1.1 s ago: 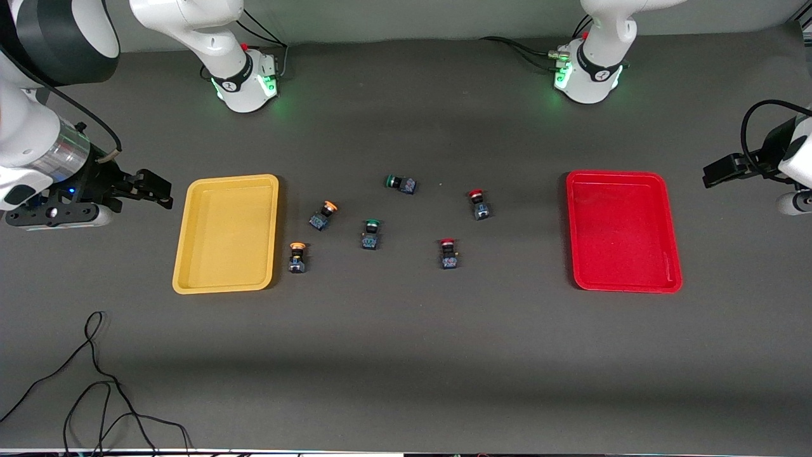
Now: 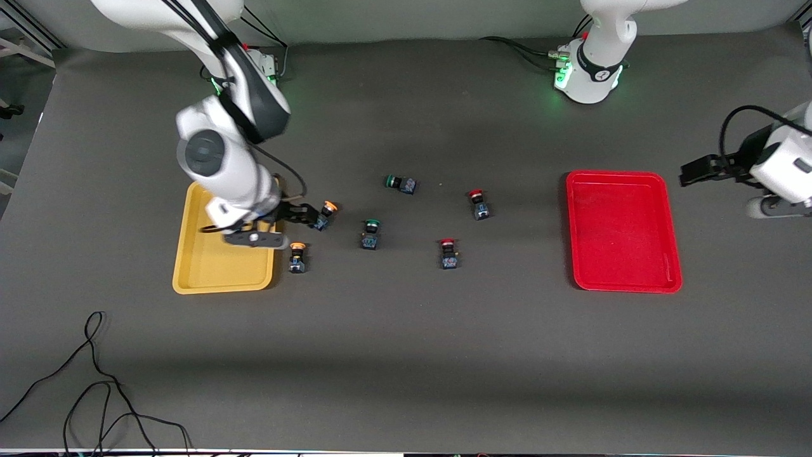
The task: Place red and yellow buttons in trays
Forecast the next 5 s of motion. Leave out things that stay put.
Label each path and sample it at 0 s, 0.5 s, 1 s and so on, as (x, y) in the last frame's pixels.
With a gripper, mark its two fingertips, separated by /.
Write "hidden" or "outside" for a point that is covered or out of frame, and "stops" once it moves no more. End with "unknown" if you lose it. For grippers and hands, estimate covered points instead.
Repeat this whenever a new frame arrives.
yellow-capped push button: (322, 216) (322, 216) (322, 216) (316, 216) (252, 217) (242, 219) (247, 222) (247, 222) (247, 222) hidden hidden
red-capped push button: (480, 204) (480, 204) (480, 204) hidden hidden hidden hidden hidden hidden hidden (595, 216)
robot's left gripper: (684, 181)/(735, 177) (610, 200)/(656, 197) (506, 210)/(546, 205) (461, 205)/(494, 200) (458, 207)/(486, 203) (468, 207)/(478, 206) (476, 206)/(486, 204) (576, 204)/(589, 203) (606, 215)/(617, 214) (596, 215)/(611, 214) (588, 210)/(628, 206)
robot's right gripper: (275, 222)/(311, 224) (305, 214)/(335, 219) (309, 214)/(332, 220) (306, 218)/(319, 222) (237, 220)/(252, 222) (228, 216)/(251, 218) (184, 227)/(222, 231) (142, 216)/(185, 214) (128, 211)/(172, 207) (235, 256)/(273, 254) (281, 274)/(314, 273)

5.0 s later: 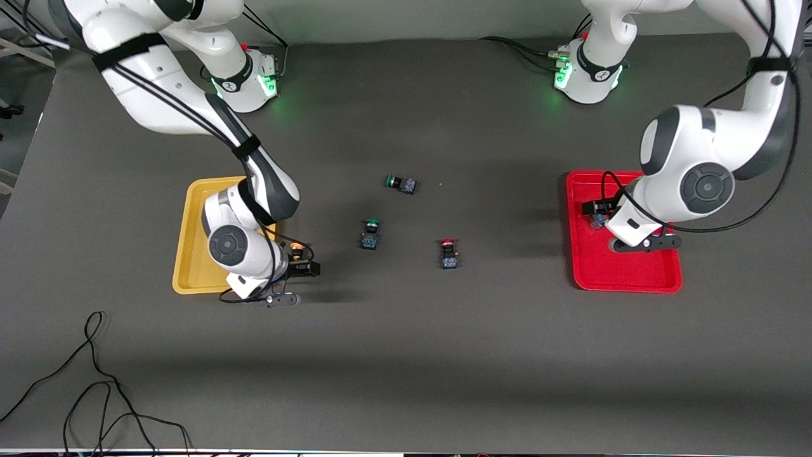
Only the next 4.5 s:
yellow-capped push button: (297, 258) (274, 258) (250, 259) (241, 258) stops
red-capped push button: (448, 254) hidden hidden hidden hidden hidden (641, 234) (638, 235) (635, 236) (632, 237)
robot's left gripper: (590, 210)/(629, 206) (515, 237)/(554, 223) (442, 264)/(474, 249) (428, 267)/(457, 256) (445, 264)/(459, 259) (526, 245)/(543, 241) (624, 235)/(641, 235) (630, 238)/(649, 239) (629, 228)/(669, 230) (662, 201)/(715, 198)
robot's right gripper: (280, 274)/(313, 273) (293, 270)/(308, 270) (272, 270)/(284, 270) (226, 265)/(239, 265) (178, 260)/(215, 261) (101, 209)/(145, 204) (98, 207)/(143, 199) (96, 209)/(141, 201) stops

